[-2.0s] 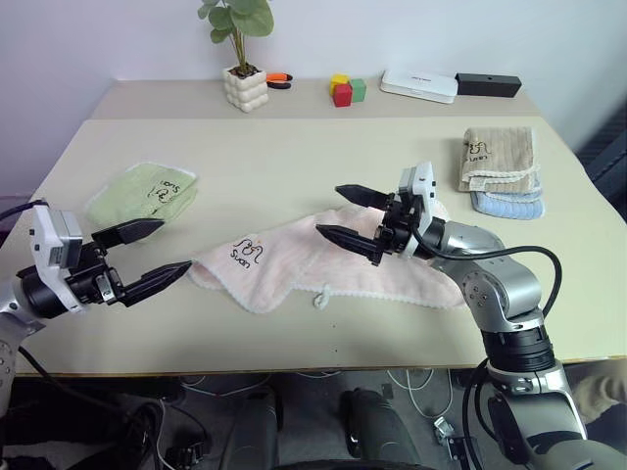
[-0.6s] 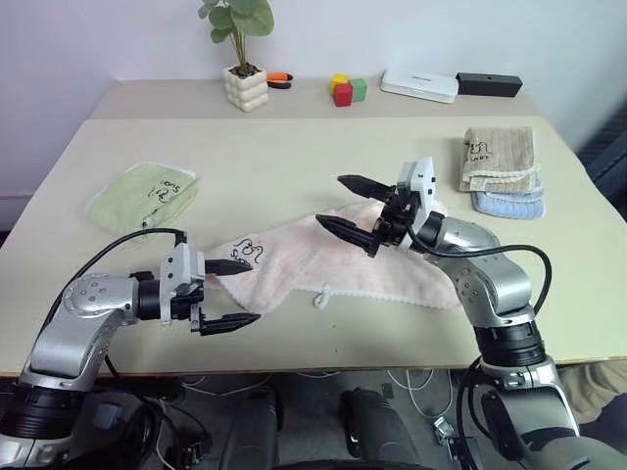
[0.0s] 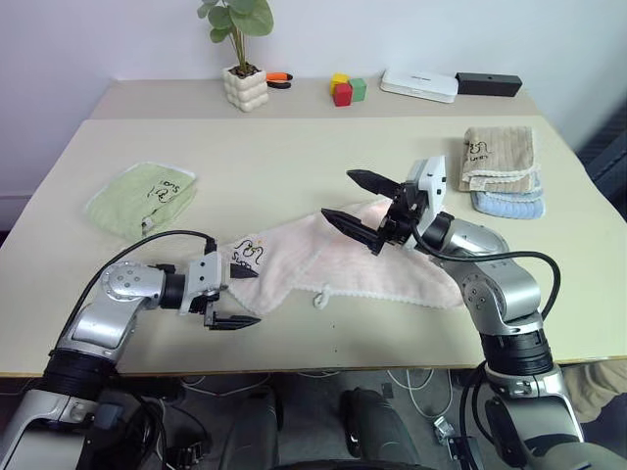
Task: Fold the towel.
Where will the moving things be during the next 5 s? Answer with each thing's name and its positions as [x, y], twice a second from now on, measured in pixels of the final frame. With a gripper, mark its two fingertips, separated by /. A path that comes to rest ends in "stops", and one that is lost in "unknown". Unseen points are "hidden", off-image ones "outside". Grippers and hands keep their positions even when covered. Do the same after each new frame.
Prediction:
left gripper: [259, 274]/[262, 319] [262, 286]/[263, 294] [239, 257]/[243, 271] [244, 262]/[250, 303] [255, 277]/[258, 317] [251, 276]/[253, 301] [237, 259]/[245, 282] [224, 241]/[236, 263] [229, 239]/[239, 272] [236, 246]/[241, 282] [234, 266]/[239, 278]

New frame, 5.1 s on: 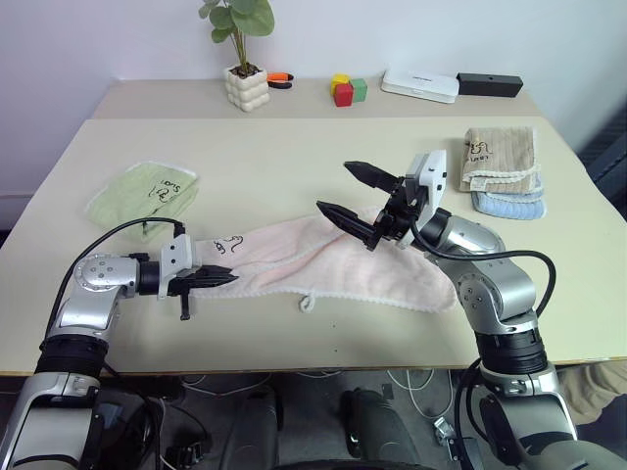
pink towel: [327, 258] [323, 256] [323, 257] [324, 258] [325, 257] [320, 239] [302, 160] [296, 165] [301, 229] [310, 264] [312, 262]
left gripper: [234, 270]/[239, 277] [218, 230]/[225, 235] [218, 239]/[225, 244] [219, 250]/[226, 256] [219, 252]/[226, 257] [210, 219]/[218, 224] [178, 115]/[185, 118] [170, 144]/[177, 149] [188, 236]/[194, 243] [180, 280]/[186, 287] [181, 252]/[187, 259]
right gripper: [343, 164]/[316, 203] [364, 166]/[337, 204] [404, 176]/[379, 209] [413, 192]/[391, 211] [411, 200]/[404, 205] [411, 178]/[405, 182] [418, 96]/[412, 101] [431, 134]/[428, 139] [430, 235]/[428, 243] [442, 291]/[444, 300] [437, 256]/[436, 265]

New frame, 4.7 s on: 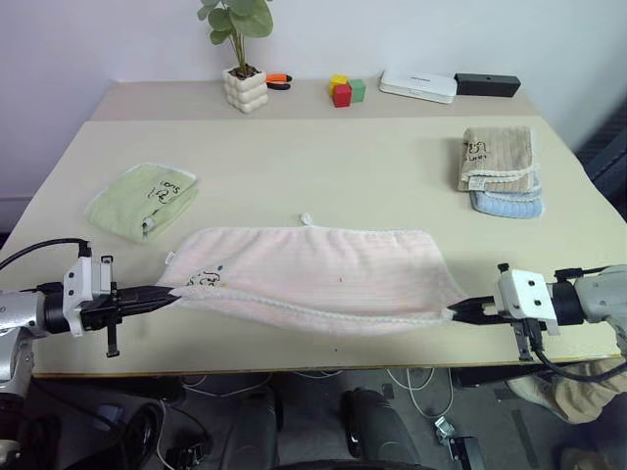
pink towel: [313, 276] [312, 253] stops
left gripper: [175, 289]/[182, 297] [184, 228]/[190, 234] [195, 231]/[201, 236] [192, 216]/[207, 236] [191, 203]/[211, 231] [203, 198]/[221, 221] [215, 193]/[230, 211] [249, 197]/[258, 205] [256, 208]/[261, 210] [230, 209]/[239, 212] [232, 200]/[250, 219]
right gripper: [448, 307]/[450, 316] [429, 221]/[427, 230] [423, 226]/[422, 235] [420, 218]/[412, 242] [415, 210]/[403, 242] [396, 198]/[383, 221] [376, 186]/[362, 201] [357, 192]/[347, 199] [375, 212]/[370, 214] [398, 210]/[389, 212] [425, 212]/[405, 225]

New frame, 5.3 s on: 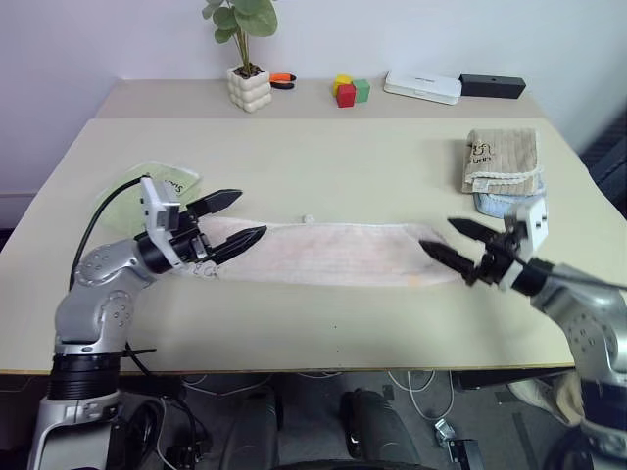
pink towel: [312, 254] [312, 254] [311, 254] [309, 254] [302, 254] [300, 253] [290, 251] [274, 250] [264, 252] stops
left gripper: [242, 192]/[267, 227] [244, 202]/[260, 238] [252, 210]/[261, 247] [256, 220]/[259, 256] [248, 229]/[250, 265] [249, 229]/[252, 265] [240, 231]/[245, 267] [225, 235]/[232, 272] [218, 237]/[229, 275] [215, 237]/[227, 274] [217, 230]/[230, 267]
right gripper: [448, 219]/[419, 241] [452, 255]/[428, 257] [447, 272]/[433, 256] [440, 285]/[434, 254] [426, 277]/[424, 249] [417, 258]/[414, 251] [386, 244]/[382, 241] [337, 251]/[333, 253] [310, 263]/[301, 271] [309, 241]/[286, 267] [337, 196]/[313, 214]

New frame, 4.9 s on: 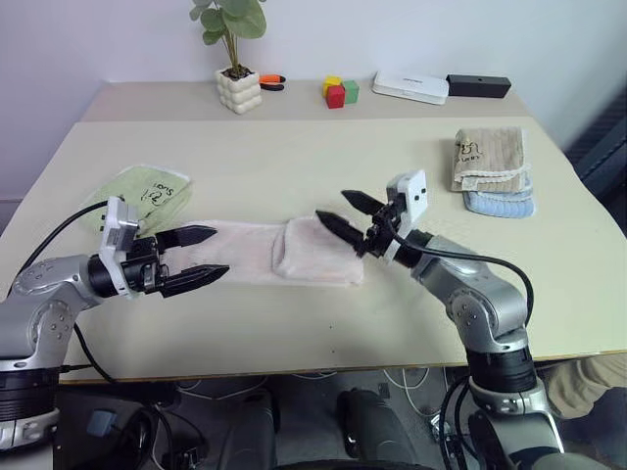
pink towel: [263, 253] [262, 254] [261, 255] [265, 255] [267, 254] [275, 253] [275, 253] [280, 253] [279, 252] [298, 248] [316, 247]
left gripper: [218, 230]/[230, 267] [217, 230]/[231, 266] [217, 229]/[231, 265] [208, 230]/[227, 244] [170, 288]/[168, 262] [166, 294]/[157, 261] [177, 282]/[174, 250] [188, 268]/[180, 235] [188, 256]/[185, 249] [228, 210]/[229, 202] [303, 231]/[307, 229]
right gripper: [341, 192]/[315, 211] [321, 212]/[306, 224] [301, 233]/[296, 236] [319, 185]/[297, 224] [331, 195]/[323, 251] [360, 210]/[355, 264] [373, 213]/[368, 267] [370, 210]/[363, 262] [366, 206]/[359, 259] [368, 205]/[361, 258] [398, 211]/[388, 261]

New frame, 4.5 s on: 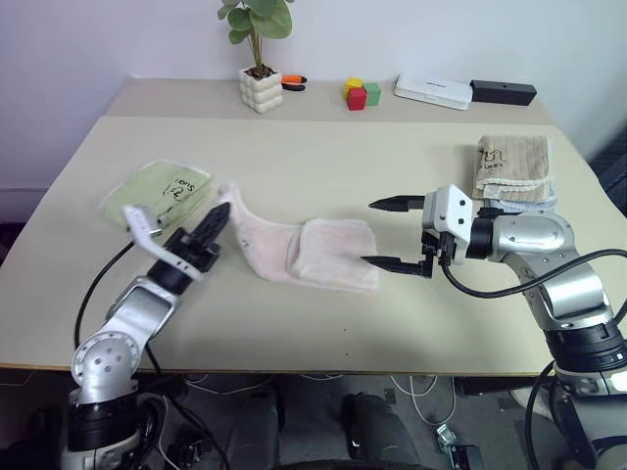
pink towel: [298, 248] [316, 247] [334, 246] [330, 252] [330, 252] [332, 252] [331, 256] [328, 255] stops
left gripper: [228, 210]/[229, 202] [303, 231]/[307, 229] [377, 252]/[384, 256] [376, 252]/[402, 280] [310, 186]/[334, 199] [305, 202]/[310, 203] [313, 225]/[318, 227] [288, 215]/[304, 218] [253, 221]/[272, 235] [226, 225]/[247, 248] [238, 229]/[256, 241]
right gripper: [368, 205]/[361, 258] [398, 211]/[388, 261] [428, 216]/[415, 265] [426, 208]/[412, 258] [387, 170]/[365, 214] [336, 203]/[332, 207] [353, 223]/[349, 227] [371, 201]/[351, 209] [377, 206]/[355, 234] [393, 203]/[365, 231] [388, 227]/[380, 218]

